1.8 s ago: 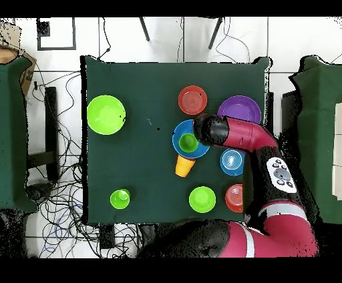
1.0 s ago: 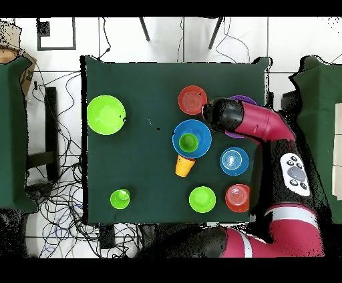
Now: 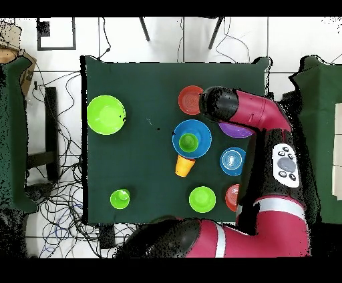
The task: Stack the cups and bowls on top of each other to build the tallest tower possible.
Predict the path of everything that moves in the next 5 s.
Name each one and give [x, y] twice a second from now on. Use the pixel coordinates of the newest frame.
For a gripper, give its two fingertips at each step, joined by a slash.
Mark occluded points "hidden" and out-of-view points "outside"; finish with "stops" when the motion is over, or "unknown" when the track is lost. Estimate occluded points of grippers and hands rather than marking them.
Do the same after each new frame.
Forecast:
gripper: [214, 99]/[225, 97] [211, 102]/[221, 101] [209, 106]/[220, 105] [208, 110]/[218, 110] [207, 106]/[217, 106] [207, 102]/[217, 102] [208, 96]/[219, 96] [206, 94]/[216, 94] [202, 95]/[212, 95] [204, 98]/[214, 97] [206, 97]/[216, 96]

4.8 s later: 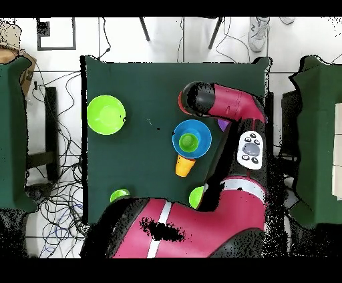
red bowl: [192, 100] [192, 100] [192, 100] [192, 100] [192, 100] [196, 102] [198, 107] [199, 108] [198, 108] [198, 107] [196, 104]
gripper: [205, 96]/[216, 96] [205, 99]/[216, 99] [203, 103]/[214, 103] [204, 103]/[214, 103] [205, 104]/[215, 104] [205, 108]/[215, 107] [204, 112]/[214, 112] stops

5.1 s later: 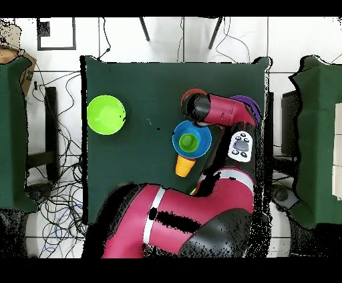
red bowl: [195, 103] [195, 107] [196, 108] [197, 109] hidden hidden [205, 104] [210, 107] [215, 114] [212, 117] [207, 123]
gripper: [206, 111]/[215, 110] [211, 108]/[211, 108] [212, 107]/[212, 107] [212, 107]/[212, 107] [216, 103]/[216, 103] [217, 101]/[217, 101] [220, 101]/[220, 101] [230, 109]/[230, 109] [236, 115]/[236, 115] [231, 119]/[231, 119] [227, 125]/[227, 125]

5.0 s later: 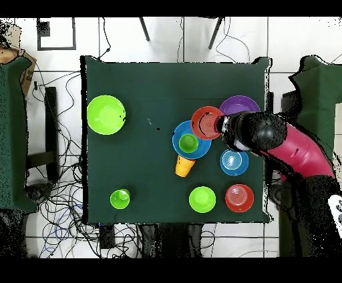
red bowl: [207, 123] [205, 133] [201, 143] [199, 148] [197, 148] [195, 144] [192, 142] [187, 145] [186, 148] stops
gripper: [227, 125]/[227, 125] [224, 135]/[224, 135] [220, 143]/[220, 143] [217, 148]/[217, 148] [215, 147]/[215, 147] [213, 144]/[213, 144] [209, 141]/[209, 141] [205, 143]/[205, 143] [203, 146]/[203, 146] stops

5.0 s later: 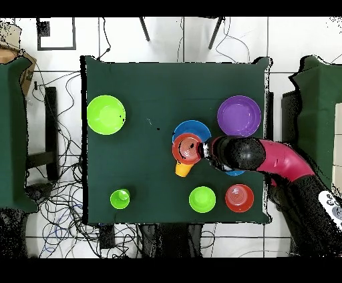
gripper: [204, 146]/[204, 146] [205, 146]/[205, 146] [205, 147]/[205, 147] [205, 147]/[205, 147] [205, 144]/[205, 144] [201, 142]/[201, 142] [197, 142]/[197, 142] stops

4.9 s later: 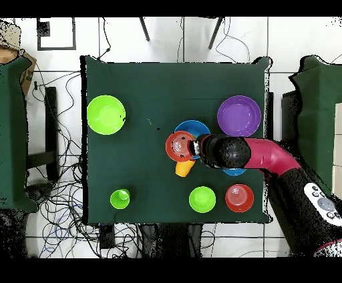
red bowl: [181, 146] [181, 146] [182, 145] [184, 146] [186, 146] [187, 146] [188, 146] [186, 146] [185, 146] [185, 146] [189, 147]
gripper: [197, 142]/[197, 142] [197, 142]/[197, 142] [197, 142]/[197, 142] [200, 142]/[200, 142] [202, 143]/[202, 143] [204, 144]/[204, 144] [205, 144]/[205, 144] [203, 145]/[206, 144] [199, 146]/[209, 143] [200, 146]/[210, 144] [209, 146]/[219, 143]

